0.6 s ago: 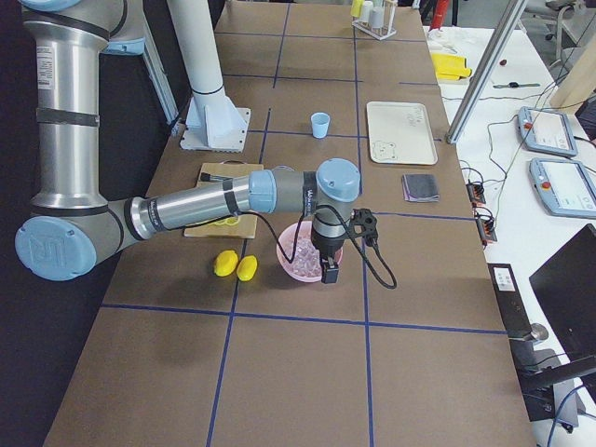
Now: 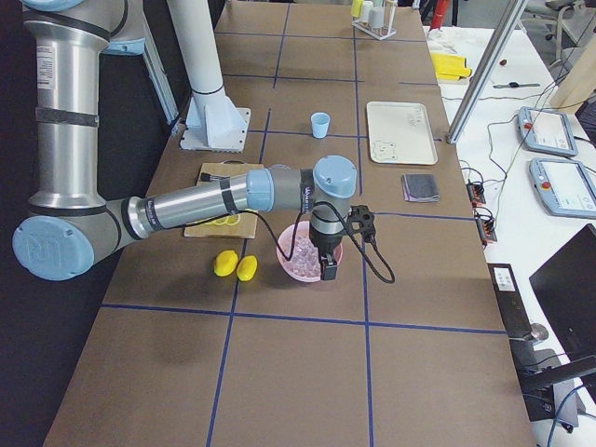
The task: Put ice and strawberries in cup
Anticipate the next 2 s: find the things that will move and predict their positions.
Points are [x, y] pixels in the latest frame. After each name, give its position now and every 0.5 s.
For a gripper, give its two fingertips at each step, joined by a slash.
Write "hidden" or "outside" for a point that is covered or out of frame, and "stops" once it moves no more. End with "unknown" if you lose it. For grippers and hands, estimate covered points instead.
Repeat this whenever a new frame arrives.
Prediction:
robot gripper: [329, 280]/[328, 264] [329, 282]/[328, 266] [327, 288]/[326, 271] [324, 296]/[323, 279] [321, 304]/[321, 287]

